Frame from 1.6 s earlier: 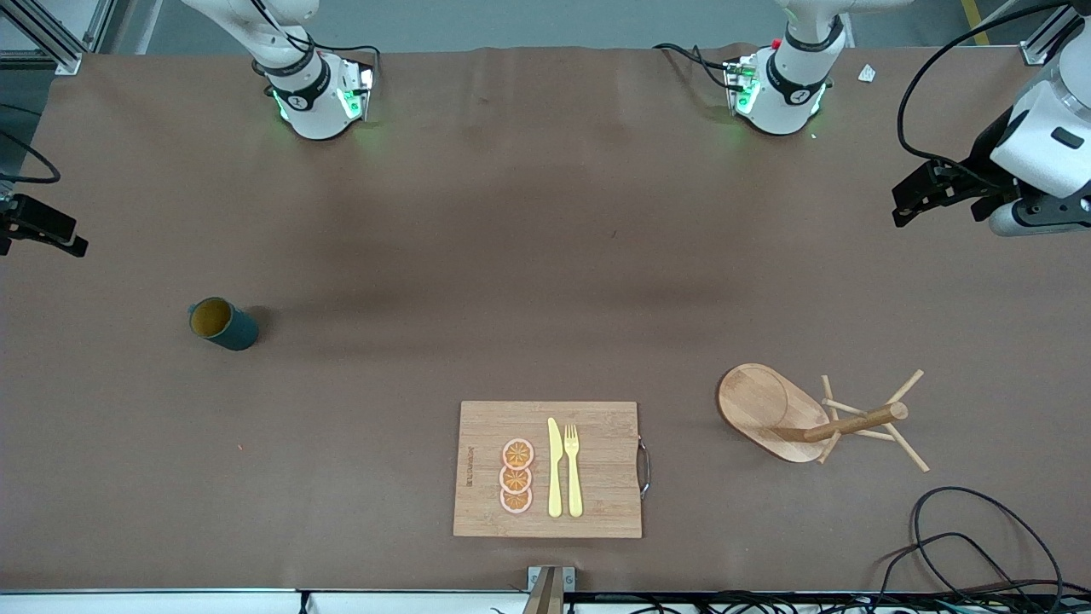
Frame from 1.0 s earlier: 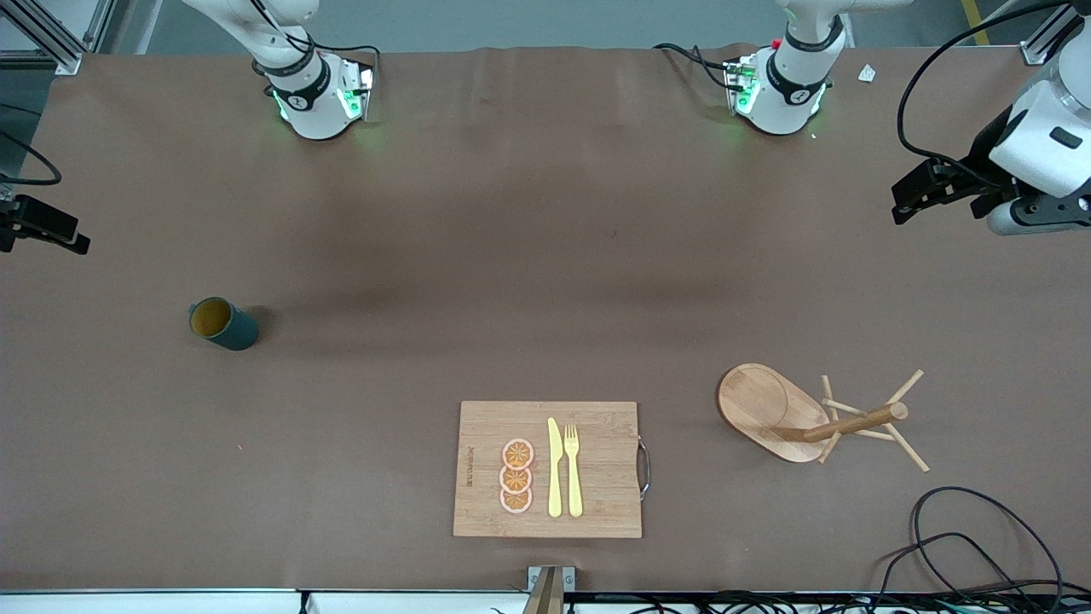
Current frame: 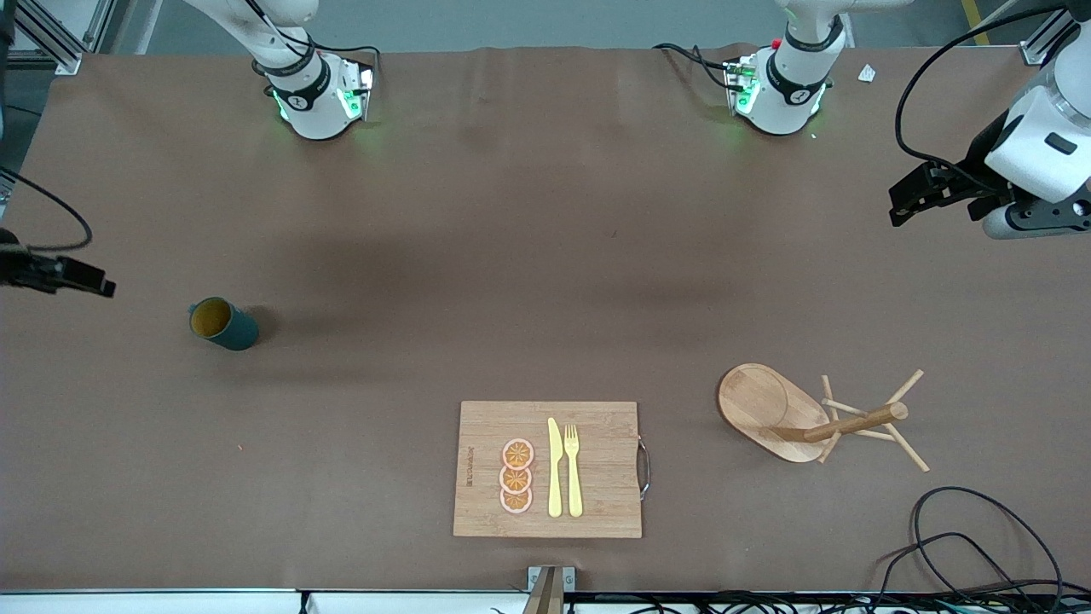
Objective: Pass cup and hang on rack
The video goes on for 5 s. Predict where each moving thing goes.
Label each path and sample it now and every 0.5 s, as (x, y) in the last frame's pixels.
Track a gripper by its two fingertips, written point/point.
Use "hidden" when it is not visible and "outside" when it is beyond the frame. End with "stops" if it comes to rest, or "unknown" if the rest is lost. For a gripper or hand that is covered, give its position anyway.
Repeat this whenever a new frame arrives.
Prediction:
dark teal cup with yellow interior: (223, 324) (223, 324) (223, 324) (223, 324) (223, 324) (224, 324) (225, 325) (226, 326) (245, 322) (274, 317) (351, 316)
robot's right gripper: (60, 289)/(112, 292) (141, 337)/(188, 340) (184, 325)/(230, 327) (199, 317)/(243, 319) (208, 316)/(251, 317) (209, 321)/(249, 323) (213, 327)/(249, 329) (225, 328)/(245, 329) (233, 329)/(235, 329) (249, 321)/(251, 322) (410, 311)/(412, 312)

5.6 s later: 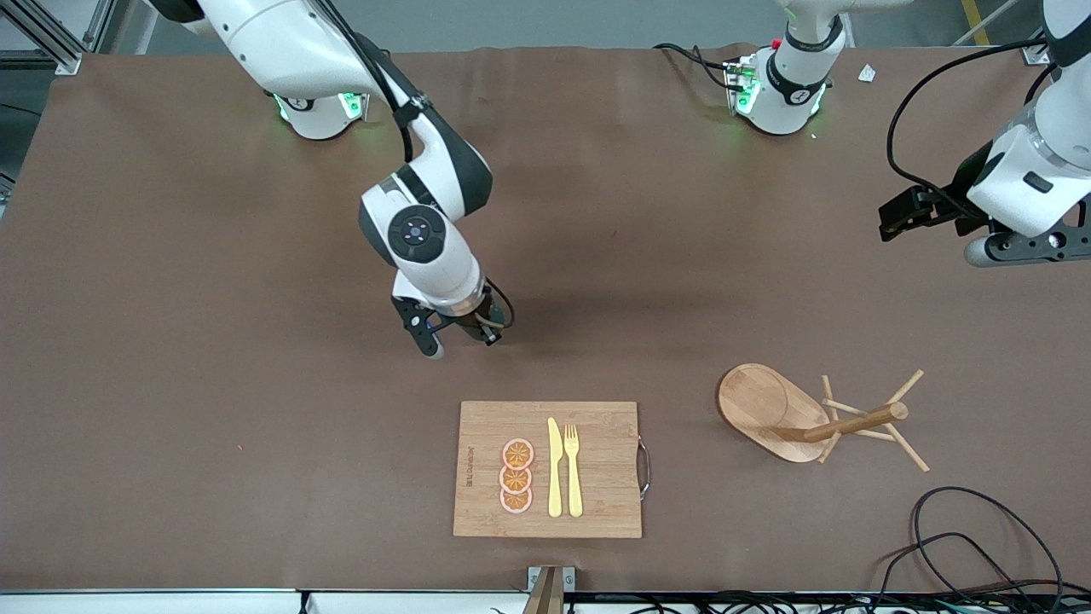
dark teal cup with yellow interior: (472, 316) (499, 308) (525, 301) (546, 295) stops
robot's left gripper: (885, 236)/(954, 231) (898, 255)/(965, 247) (904, 264)/(970, 255) (907, 264)/(974, 255) (911, 264)/(978, 255) (899, 262)/(967, 253) (813, 251)/(877, 232) (687, 242)/(747, 222) (605, 235)/(659, 216) (551, 231)/(597, 211) (551, 240)/(598, 219)
robot's right gripper: (486, 326)/(487, 328) (526, 301)/(527, 303) (547, 305)/(548, 307) (551, 307)/(555, 312) (544, 292)/(563, 323) (520, 292)/(548, 329) (417, 302)/(461, 334) (268, 293)/(326, 311) (134, 291)/(197, 300) (71, 270)/(135, 282) (54, 251)/(120, 263)

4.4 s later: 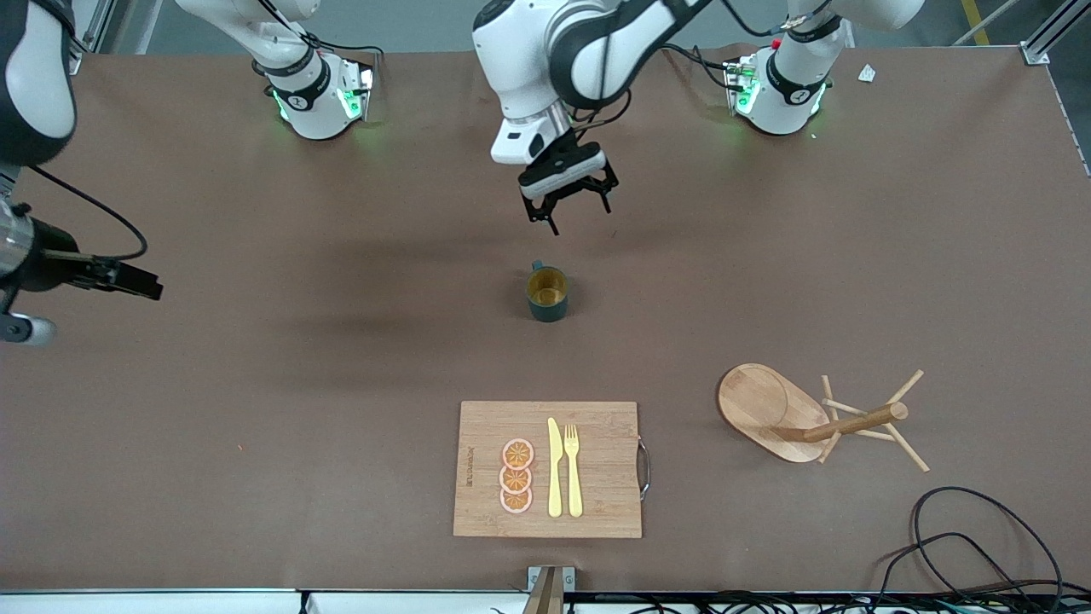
dark teal cup with yellow interior: (547, 293) (547, 293) (547, 293) (547, 293) (547, 293) (547, 293) (548, 294) (551, 297) (552, 301) (590, 309) (638, 317)
robot's left gripper: (557, 231)/(604, 211) (553, 241)/(600, 220) (528, 244)/(573, 226) (520, 253)/(562, 238) (521, 259)/(562, 247) (524, 265)/(566, 255) (529, 273)/(568, 265) (540, 279)/(562, 275) (544, 282)/(554, 280) (528, 267)/(538, 263) (565, 262)/(575, 256)
robot's right gripper: (89, 280)/(153, 290) (57, 255)/(123, 267) (38, 247)/(105, 259) (32, 245)/(100, 257) (33, 240)/(101, 252) (47, 239)/(113, 251) (41, 235)/(109, 247) (31, 220)/(101, 232) (30, 216)/(101, 228) (68, 217)/(135, 220) (63, 217)/(132, 218)

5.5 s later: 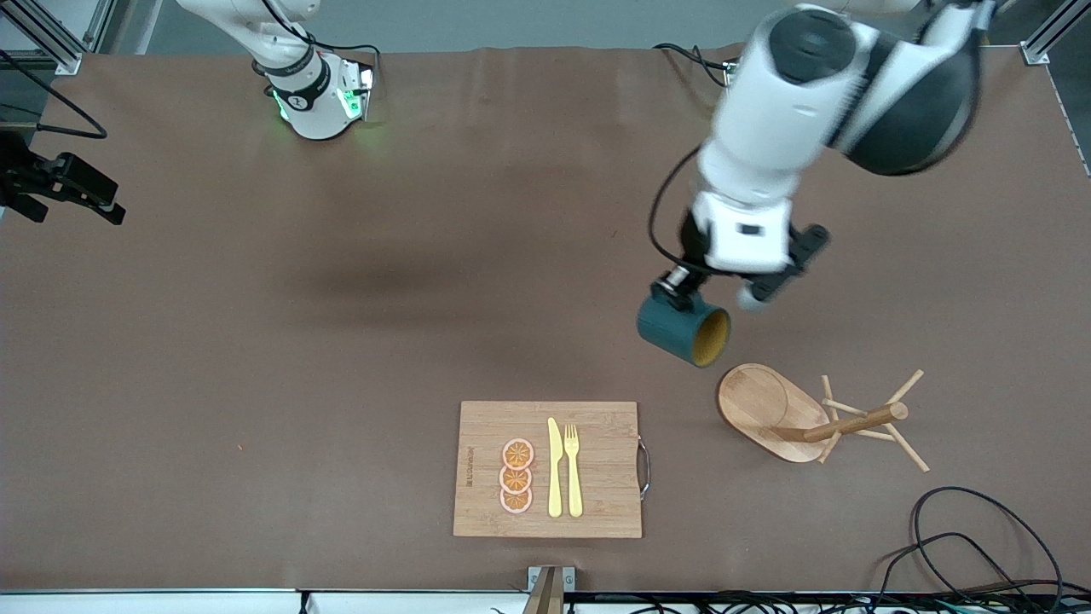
dark teal cup with yellow interior: (684, 326) (747, 356) (769, 382) (786, 397) (795, 402) (805, 406) (816, 409) (821, 410) stops
robot's left gripper: (677, 306)/(686, 297) (759, 343)/(764, 333) (784, 374)/(786, 363) (805, 392)/(804, 379) (820, 400)/(818, 387) (828, 403)/(826, 389) (842, 405)/(839, 392) (847, 408)/(845, 395) (849, 409)/(846, 396) (854, 410)/(851, 397) (860, 424)/(850, 382)

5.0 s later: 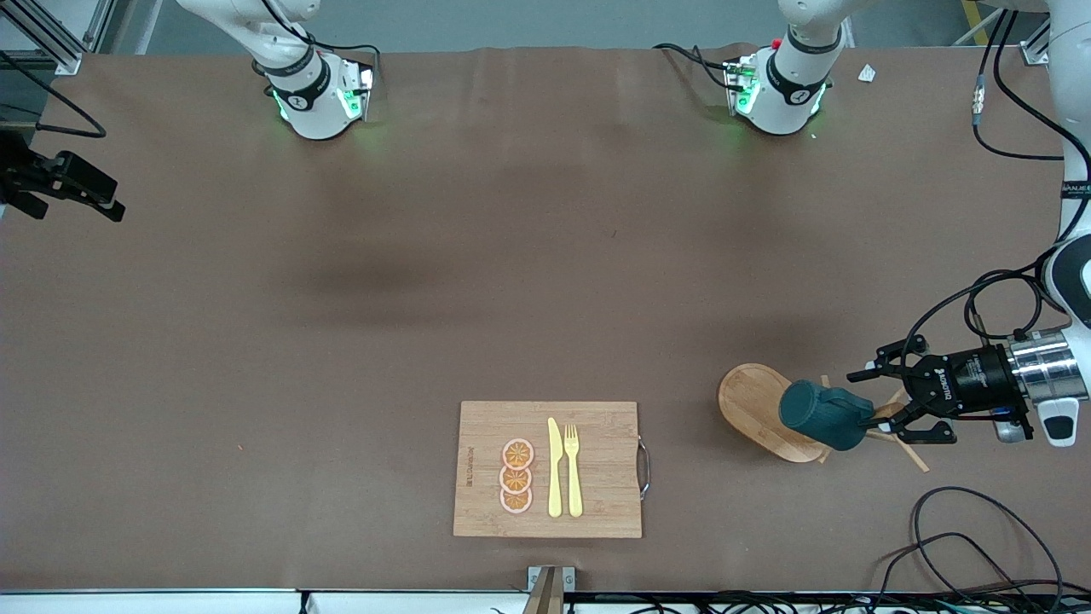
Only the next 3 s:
robot's left gripper: (860, 424)/(850, 382) (862, 405)/(863, 351) (869, 364)/(912, 331) (926, 313)/(992, 297) (973, 260)/(1050, 251) (965, 206)/(1040, 203) (945, 193)/(1022, 198)

